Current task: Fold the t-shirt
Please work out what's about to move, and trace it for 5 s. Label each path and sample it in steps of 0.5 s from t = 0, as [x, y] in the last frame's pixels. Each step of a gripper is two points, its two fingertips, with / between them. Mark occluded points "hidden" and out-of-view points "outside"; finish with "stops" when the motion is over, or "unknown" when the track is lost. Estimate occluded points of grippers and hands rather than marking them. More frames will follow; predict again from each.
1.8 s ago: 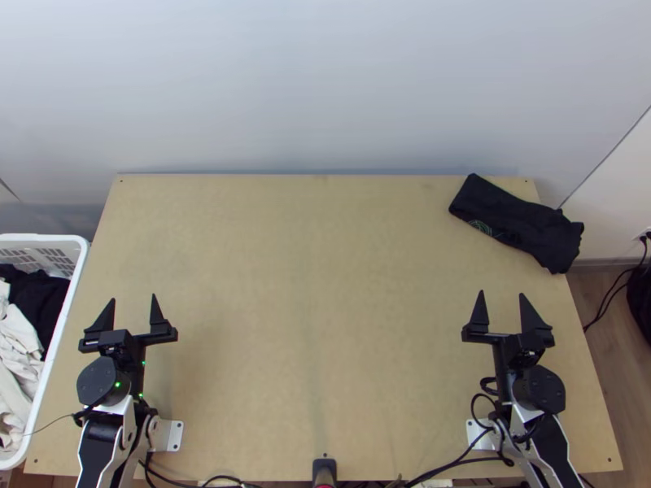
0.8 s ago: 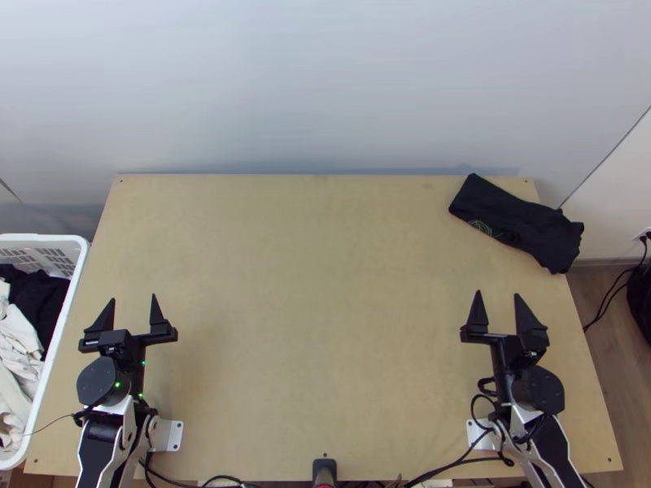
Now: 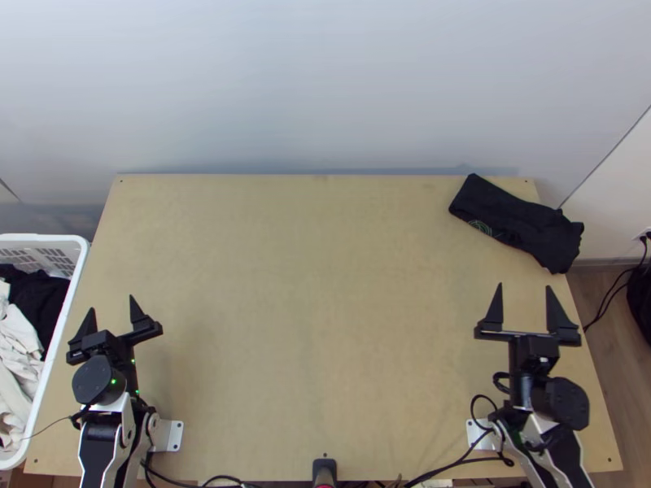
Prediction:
cream t-shirt: [10, 391] [10, 391] [10, 391] [10, 391] [10, 391] [10, 391] [10, 391] [10, 391] [9, 385] [13, 353] [60, 244]
robot's left gripper: [106, 309]/[146, 298] [78, 302]/[123, 290] [8, 290]/[57, 268] outside outside outside outside outside outside outside outside
robot's right gripper: [496, 282]/[548, 284] [517, 267]/[570, 274] [520, 243]/[573, 254] [513, 245]/[566, 254] [508, 241]/[561, 250] [504, 244]/[557, 251] [502, 250]/[554, 255] [503, 250]/[555, 256] [503, 249]/[555, 255] [507, 244]/[560, 252] [519, 244]/[574, 253]

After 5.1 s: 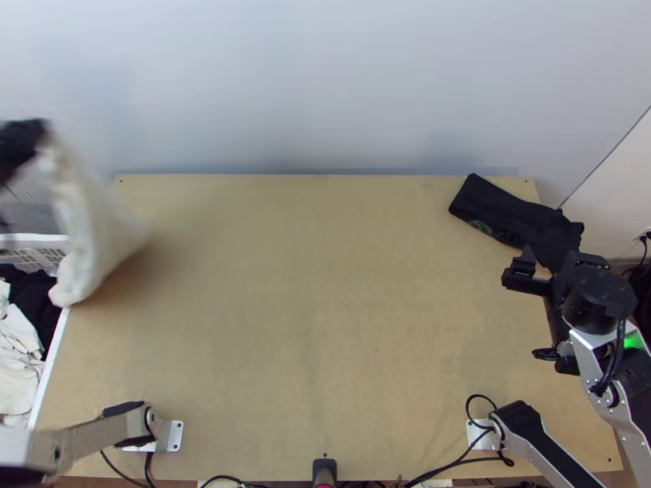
cream t-shirt: [90, 226] [168, 266] [232, 286] [265, 295] [267, 295] [267, 295] [267, 295] [267, 294] [264, 288] stops
robot's left gripper: [52, 119]/[52, 119] [263, 213]/[263, 213] [386, 283]/[386, 283] [399, 284]/[432, 309] [273, 254]/[309, 268] [211, 290]/[243, 296] [207, 297]/[235, 300] [228, 276]/[228, 276] [223, 218]/[223, 218] [235, 213]/[235, 213] [236, 213]/[236, 213]
robot's right gripper: [522, 243]/[577, 252] [527, 252]/[582, 262] [524, 268]/[577, 276] [525, 272]/[579, 281] [515, 270]/[567, 279] [484, 263]/[533, 266] [477, 260]/[526, 261] [467, 265]/[515, 263] [429, 269]/[472, 264] [355, 276]/[393, 263] [289, 282]/[324, 264]

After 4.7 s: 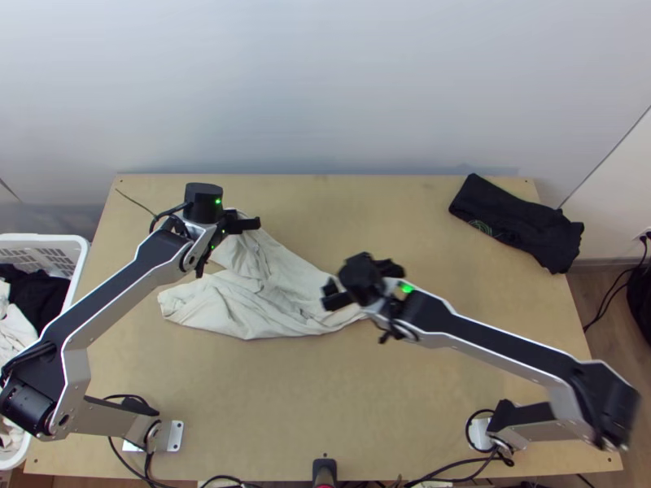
cream t-shirt: [262, 285] [262, 285] [262, 285] [257, 263] [252, 242] [254, 183] [231, 139] [208, 146] [199, 205] [275, 234] [336, 244]
robot's left gripper: [236, 213]/[236, 213] [236, 214]/[236, 213] [233, 213]/[233, 213] [227, 206]/[228, 206] [197, 161]/[197, 161] [139, 78]/[139, 78] outside outside outside [120, 123]/[120, 123] [244, 134]/[244, 134]
robot's right gripper: [325, 279]/[361, 263] [275, 287]/[309, 268] [265, 289]/[290, 273] [281, 265]/[282, 265] [317, 191]/[317, 191] [346, 119]/[347, 119] [368, 37]/[369, 36] [379, 23]/[380, 23] [334, 94]/[335, 93] [374, 149]/[374, 149] [455, 178]/[455, 178]

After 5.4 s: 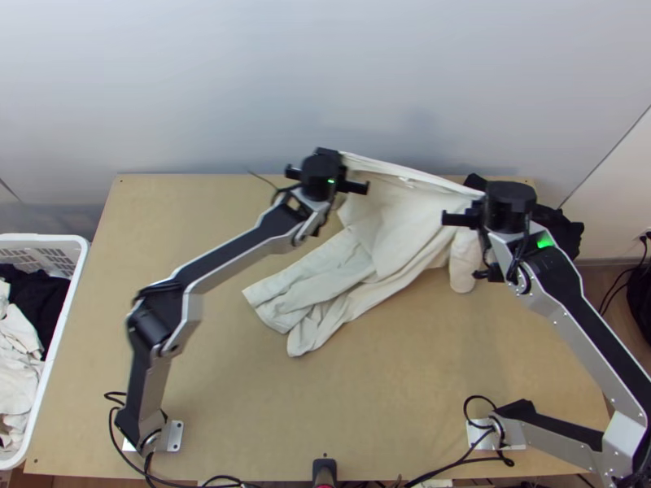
cream t-shirt: [374, 248] [382, 260] [378, 264] [378, 265] [378, 266] [378, 266] [378, 266] [378, 266] [378, 264] [374, 253] [372, 248]
robot's left gripper: [316, 142]/[316, 142] [358, 173]/[358, 173] [345, 185]/[350, 186] [323, 216]/[358, 223] [316, 257]/[350, 274] [297, 301]/[326, 322] [292, 324]/[316, 344] [302, 336]/[304, 337] [309, 303]/[309, 303] [293, 243]/[293, 243] [280, 232]/[280, 232]
robot's right gripper: [504, 193]/[505, 193] [522, 210]/[524, 211] [493, 204]/[531, 215] [474, 200]/[516, 210] [474, 199]/[516, 210] [478, 207]/[520, 218] [481, 207]/[523, 219] [482, 209]/[525, 220] [471, 228]/[512, 235] [470, 257]/[505, 265] [459, 276]/[489, 283]

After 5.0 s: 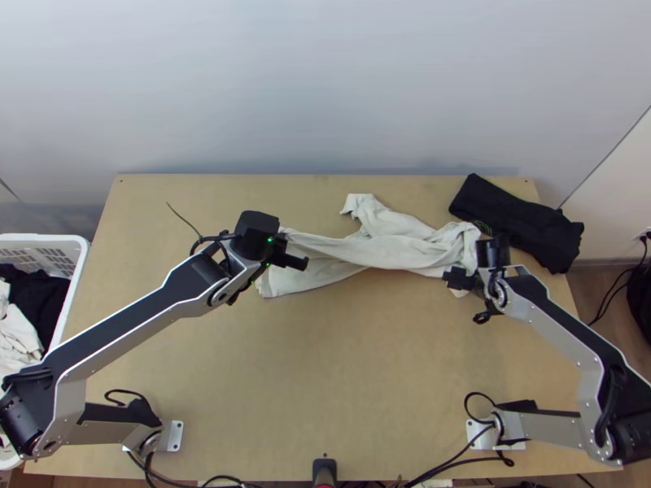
cream t-shirt: [372, 248] [368, 247] [351, 239] [336, 198] [331, 161] [327, 219] [330, 280] [328, 280] [326, 281] [324, 275] [322, 271]
robot's left gripper: [280, 232]/[280, 232] [275, 228]/[275, 228] [249, 203]/[249, 203] [178, 146]/[178, 146] [77, 99]/[77, 99] outside [47, 233]/[47, 233] [148, 226]/[148, 226] [173, 207]/[173, 207] [190, 194]/[190, 194] [201, 187]/[201, 187]
robot's right gripper: [459, 276]/[489, 283] [461, 278]/[467, 279] [488, 235]/[488, 235] [529, 150]/[529, 150] [601, 100]/[602, 100] outside outside [525, 212]/[525, 212] [463, 197]/[463, 197] [443, 183]/[443, 183] [433, 181]/[434, 181]

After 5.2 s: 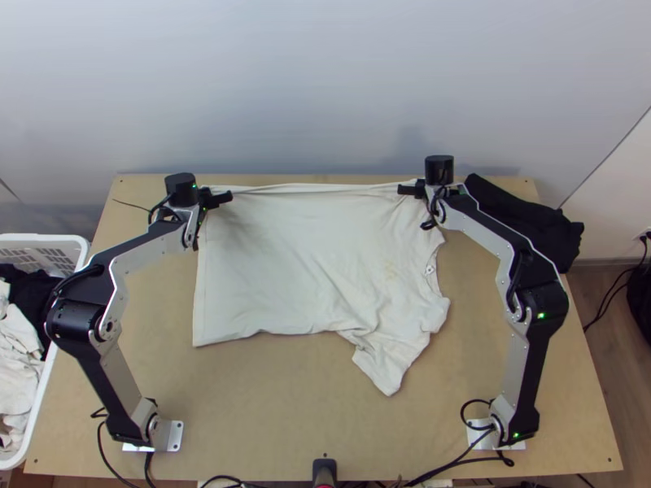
cream t-shirt: [321, 270] [321, 272] [321, 272] [321, 272] [321, 272] [321, 272] [321, 272] [321, 271] [320, 266] [317, 258] [315, 252]
robot's left gripper: [202, 188]/[202, 188] [190, 200]/[216, 191] [191, 199]/[218, 190] [188, 181]/[205, 175] [198, 186]/[214, 182] [208, 186]/[208, 186] [209, 177]/[209, 177] [209, 175]/[209, 175] [208, 173]/[208, 173] [205, 168]/[205, 168] [199, 150]/[199, 150]
robot's right gripper: [429, 181]/[432, 181] [412, 180]/[444, 184] [415, 163]/[451, 168] [413, 161]/[449, 167] [413, 160]/[449, 166] [411, 164]/[447, 169] [402, 188]/[431, 191] [394, 199]/[414, 201] [402, 203]/[410, 204] [416, 187]/[416, 187] [424, 146]/[425, 146]

